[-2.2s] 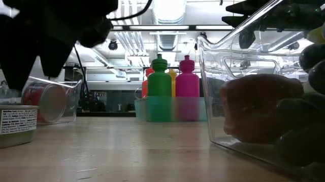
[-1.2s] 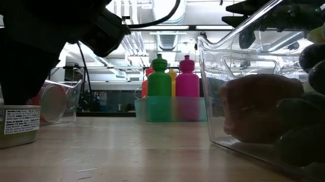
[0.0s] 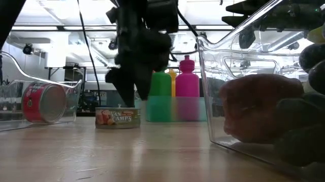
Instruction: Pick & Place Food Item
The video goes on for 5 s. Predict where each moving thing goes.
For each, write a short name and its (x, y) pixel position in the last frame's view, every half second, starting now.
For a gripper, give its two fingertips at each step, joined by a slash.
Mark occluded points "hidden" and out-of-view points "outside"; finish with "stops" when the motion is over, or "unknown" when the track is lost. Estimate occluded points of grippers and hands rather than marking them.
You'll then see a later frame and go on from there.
red can: (45, 103) (45, 103) (45, 103) (44, 103) (43, 103) (43, 103) (43, 103) (43, 103) (43, 103) (40, 103) (35, 103)
clear plastic bin: (32, 99) (32, 99) (32, 99) (31, 99) (30, 99) (30, 99) (30, 99) (30, 99) (30, 99) (29, 99) (26, 100)
robot's left gripper: (131, 106)/(144, 98) (122, 75)/(133, 70) (103, 97)/(115, 95) (101, 108)/(109, 105) (103, 112)/(107, 111) (104, 112)/(108, 111) (104, 109)/(107, 108) (104, 109)/(106, 107) (106, 108)/(108, 108) (103, 108)/(106, 106) (97, 112)/(102, 111)

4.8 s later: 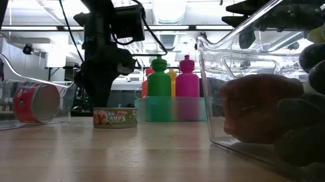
Van Camp's tuna can: (115, 118) (111, 118) (109, 119) stops
red can: (37, 103) (33, 103) (30, 103) (29, 103) (28, 103) (26, 103) stops
clear plastic bin: (27, 100) (24, 100) (22, 100) (21, 100) stops
robot's left gripper: (100, 109)/(104, 108) (90, 113)/(95, 111) (93, 103)/(97, 101) (93, 108)/(96, 107) (90, 115)/(94, 114) (91, 109)/(94, 107) (99, 102)/(99, 99) (97, 105)/(95, 103) (99, 111)/(97, 110) (97, 106)/(95, 105) (93, 108)/(91, 107)

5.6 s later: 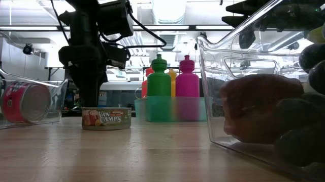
Van Camp's tuna can: (106, 119) (106, 119) (106, 119) (104, 118) (103, 118) (103, 118) (101, 115) (87, 104) (90, 104) (92, 105) (94, 105)
robot's left gripper: (96, 108)/(94, 108) (99, 107)/(97, 106) (100, 108)/(98, 108) (92, 109)/(90, 109) (86, 103)/(84, 101) (85, 107)/(82, 105) (85, 110)/(83, 108) (75, 118)/(72, 116) (74, 117)/(71, 115) (92, 77)/(91, 73) (94, 51)/(103, 47)

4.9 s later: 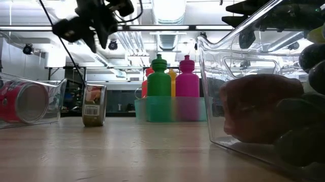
Van Camp's tuna can: (94, 105) (94, 105) (94, 105) (94, 105) (95, 105) (107, 95) (89, 56) (54, 36) (14, 58) (17, 89) (13, 98)
robot's left gripper: (96, 53)/(104, 49) (90, 52)/(113, 45) (85, 69)/(116, 65) (82, 94)/(114, 93) (87, 110)/(109, 107) (97, 105)/(112, 102) (95, 57)/(107, 55) (40, 35)/(55, 35) outside/(8, 63) outside/(5, 91) outside/(12, 92)

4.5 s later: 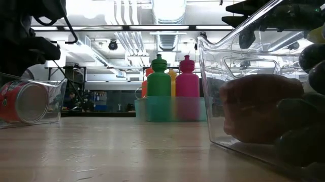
Van Camp's tuna can: (17, 89) (13, 98) hidden hidden hidden hidden hidden hidden hidden hidden hidden
robot's left gripper: outside/(5, 91) outside/(12, 92) outside/(14, 88) (48, 44)/(62, 38) (113, 23)/(120, 10) (115, 23)/(122, 11) stops
robot's right gripper: (225, 10)/(222, 19) (225, 10)/(222, 19) (225, 10)/(222, 19) (225, 10)/(222, 19) (225, 10)/(222, 19) (225, 10)/(222, 19) (225, 8)/(222, 18) outside outside outside outside

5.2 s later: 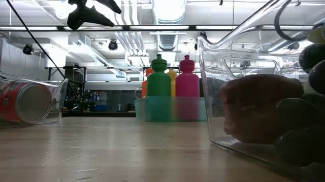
green can with white label: hidden hidden hidden hidden hidden hidden hidden hidden (223, 118) (181, 119) (154, 119)
robot's right gripper: outside outside outside (324, 121)/outside (247, 109)/(254, 111) (203, 106)/(209, 111) (218, 73)/(222, 79) (245, 100)/(246, 103) (234, 116)/(235, 118) (194, 120)/(195, 122) (145, 107)/(148, 109)

